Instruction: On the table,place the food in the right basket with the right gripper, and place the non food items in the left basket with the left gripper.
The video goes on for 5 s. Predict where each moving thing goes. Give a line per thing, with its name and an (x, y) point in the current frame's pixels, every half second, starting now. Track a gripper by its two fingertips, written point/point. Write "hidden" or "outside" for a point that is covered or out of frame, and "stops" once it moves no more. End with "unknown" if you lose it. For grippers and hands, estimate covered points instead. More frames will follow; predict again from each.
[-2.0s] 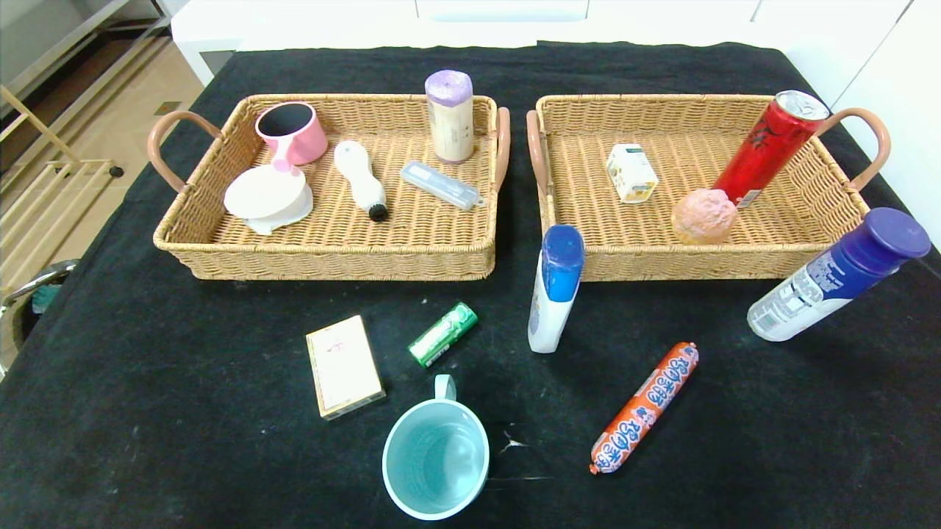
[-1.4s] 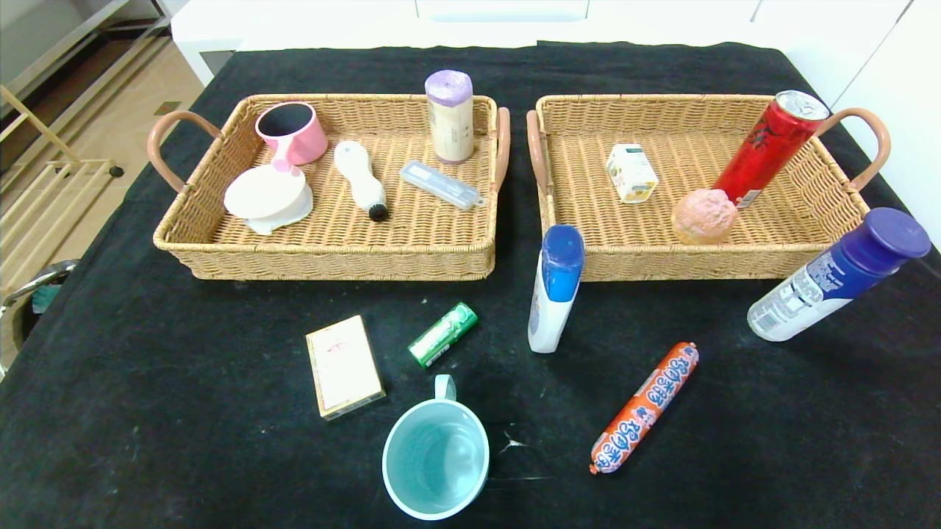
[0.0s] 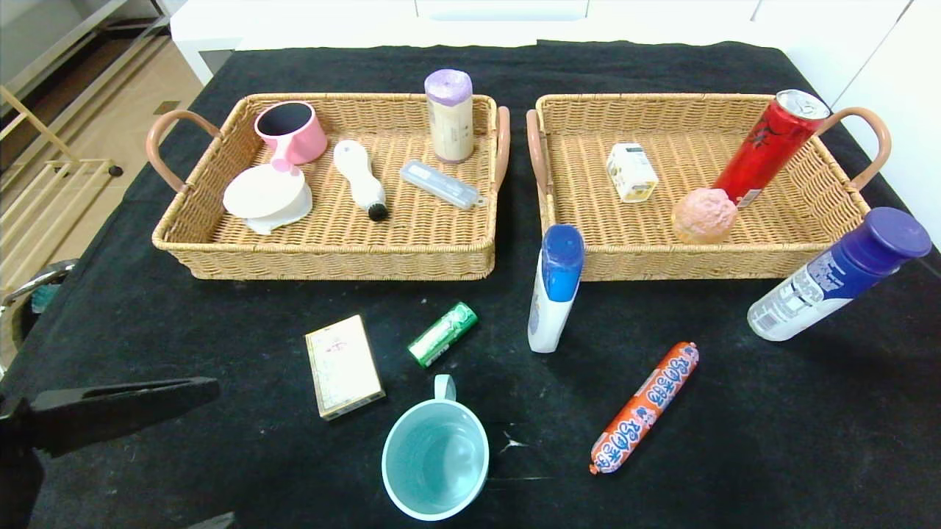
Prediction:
robot's left gripper: (230, 387)/(247, 522) (328, 392)/(365, 525) (343, 394)/(385, 519) (326, 385)/(370, 506) (314, 384)/(353, 513) (307, 385)/(344, 517) (289, 369)/(328, 492) (280, 361)/(319, 478) (281, 363)/(321, 480) stops
robot's right gripper: outside (915, 485)/(873, 390) (890, 471)/(857, 387) (891, 401)/(936, 373) (874, 336)/outside (814, 288)/(902, 288) (809, 258)/(899, 264) (789, 250)/(876, 256) (811, 254)/(856, 257) stops

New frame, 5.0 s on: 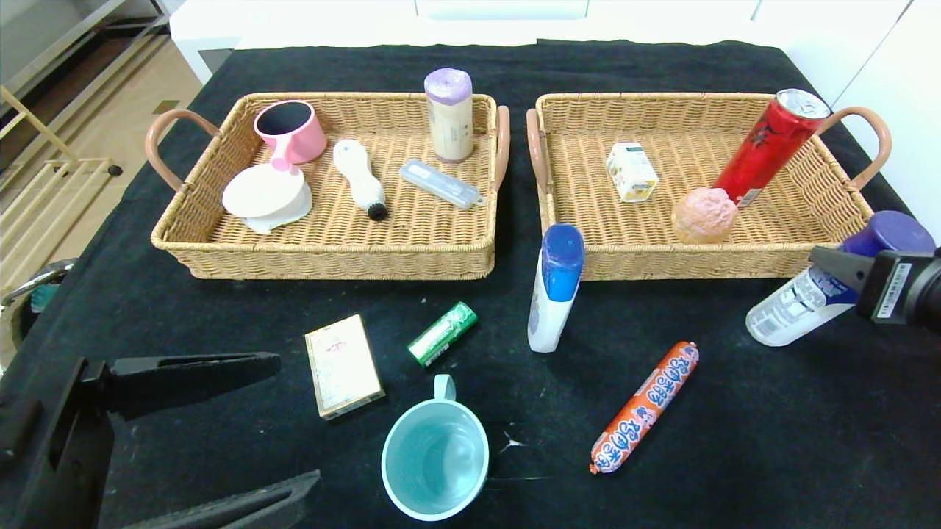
purple-capped white drink bottle: (840, 278) (864, 257) (865, 174) (790, 112) (710, 115) (646, 132) (627, 148) (617, 157) stops
robot's left gripper: (283, 367)/(323, 487) (283, 366)/(323, 486) (285, 366)/(325, 485) (286, 363)/(327, 481) (290, 365)/(333, 481) (293, 366)/(336, 479) (285, 343)/(331, 445) stops
robot's right gripper: (813, 259)/(855, 261) (856, 234)/(901, 233) (861, 130)/(907, 133) (760, 87)/(804, 90) (664, 92)/(705, 93) (618, 111)/(656, 111) (600, 129)/(637, 128) (594, 133)/(645, 132) (596, 139)/(664, 136) (654, 165)/(735, 157) (707, 226)/(795, 233)

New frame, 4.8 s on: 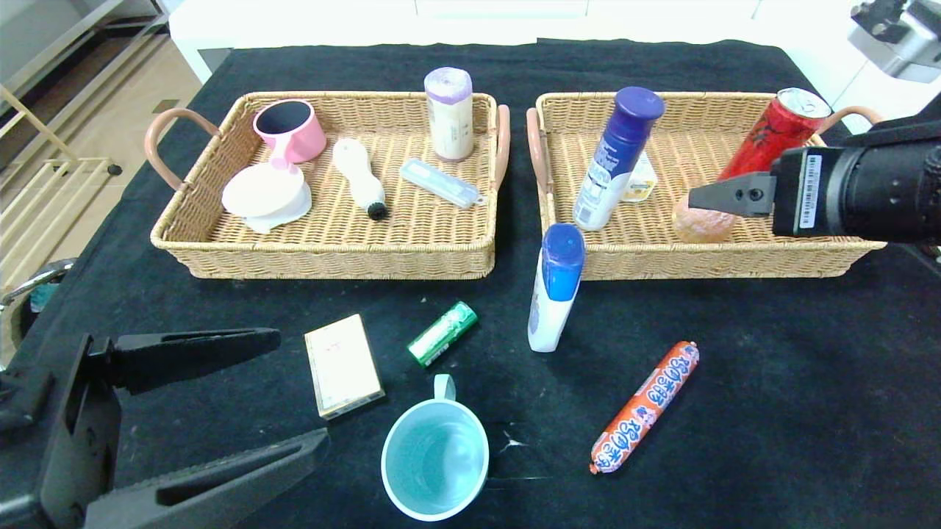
orange wrapped sausage: (644, 407) (644, 407) (644, 407) (644, 407) (644, 407) (644, 407) (644, 407) (643, 408) (645, 411) (650, 412) (668, 395)
robot's right gripper: (693, 201)/(778, 202) (706, 260)/(796, 272) (687, 324)/(783, 345) (645, 355)/(739, 381) (625, 372)/(716, 396) (615, 381)/(705, 406) (610, 384)/(699, 408) (633, 394)/(671, 404) (638, 398)/(663, 404) (637, 401)/(662, 407) (660, 387)/(687, 393)

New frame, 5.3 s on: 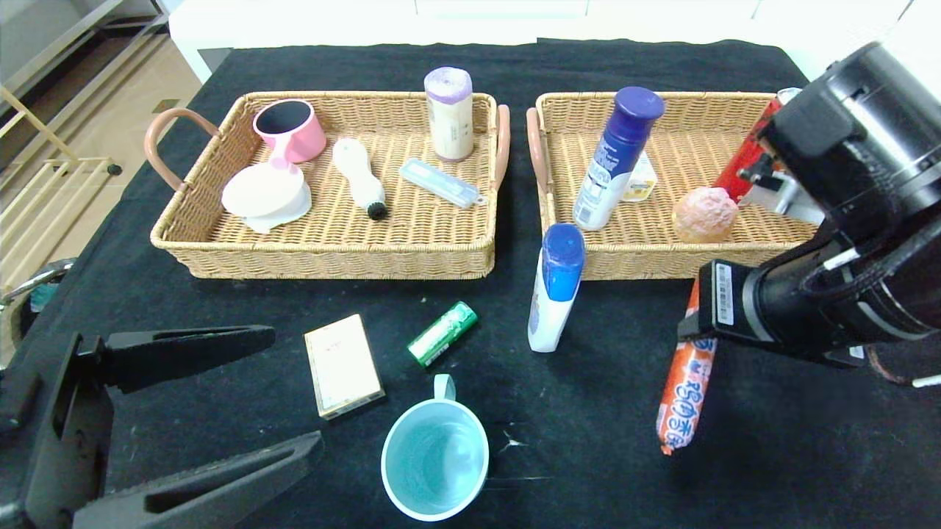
orange wrapped sausage: (694, 357) (726, 246) (707, 184) (695, 156) (687, 155) (680, 166) (659, 189) (643, 207) stops
robot's left gripper: (278, 339)/(324, 447) (271, 334)/(314, 444) (266, 331)/(309, 442) (266, 330)/(308, 441) (263, 329)/(306, 439) (263, 330)/(305, 442) (263, 329)/(305, 440) (262, 328)/(304, 439) (261, 326)/(304, 435) (267, 329)/(315, 430) (275, 330)/(334, 416)
robot's right gripper: (684, 339)/(711, 346) (717, 230)/(744, 240) (699, 168)/(723, 177) (679, 145)/(702, 152) (674, 148)/(696, 154) (665, 148)/(704, 158) (652, 150)/(718, 167) (652, 208)/(736, 213) (666, 267)/(751, 259) (671, 408)/(727, 345) outside/(707, 414)

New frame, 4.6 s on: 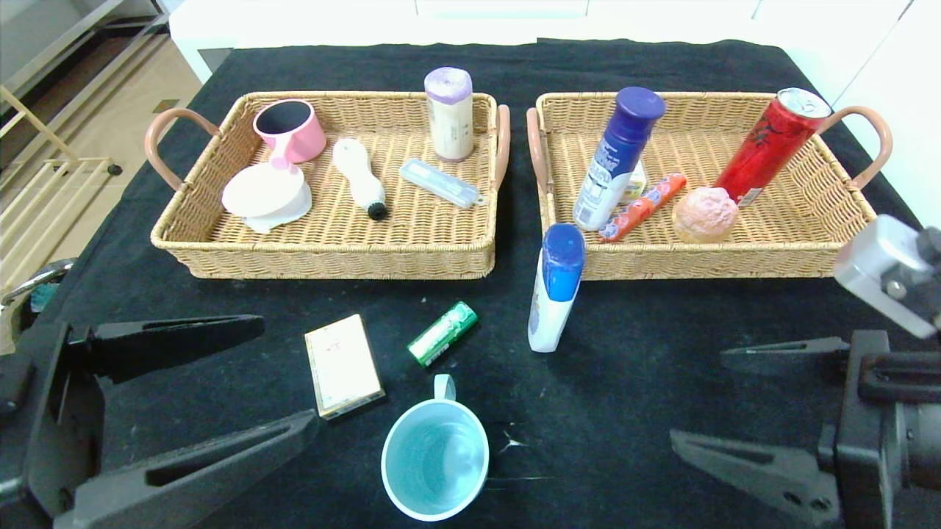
robot's left gripper: (268, 328)/(318, 425) (278, 332)/(338, 417) (284, 330)/(346, 411) (276, 318)/(343, 391) (240, 315)/(317, 375) (247, 339)/(332, 402) (311, 370)/(393, 450) (331, 381)/(414, 457) (343, 381)/(425, 451) (358, 384)/(439, 451) (373, 382)/(454, 444)
robot's right gripper: (682, 459)/(723, 371) outside/(701, 409) (702, 514)/(707, 388) (709, 509)/(715, 386) (723, 505)/(729, 379) (742, 498)/(748, 369) (746, 486)/(753, 361) (746, 482)/(754, 360) (743, 481)/(752, 360) stops

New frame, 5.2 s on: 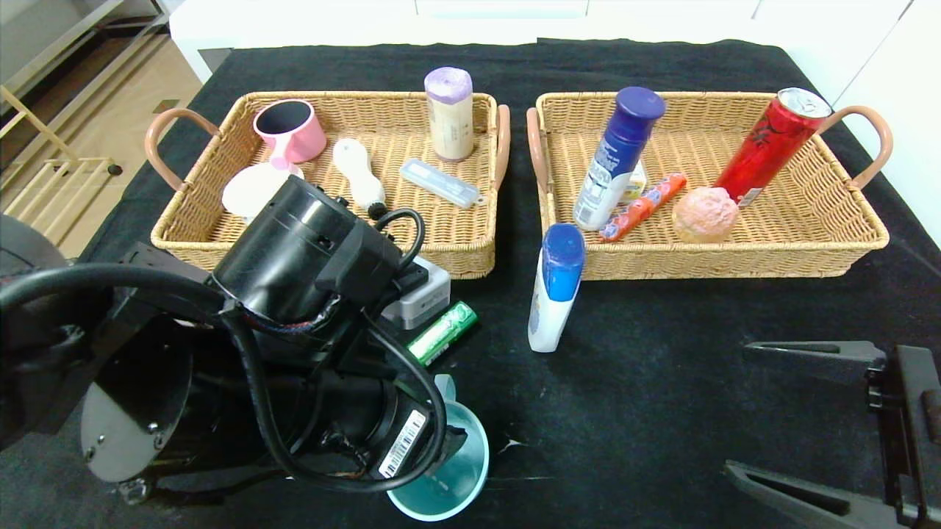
teal mug: (435, 456) (435, 456) (435, 456) (432, 448) (412, 427) (366, 379) (363, 307) (370, 229) (377, 151) (386, 151) (395, 163)
robot's left gripper: (384, 378)/(464, 438) (387, 385)/(465, 443) (409, 403)/(441, 427) (419, 417)/(426, 422) (416, 419)/(423, 425) (359, 372)/(367, 377) (313, 252)/(321, 252) (326, 187)/(334, 187) (355, 147)/(363, 146) (372, 151)/(379, 151) (384, 159)/(390, 160)

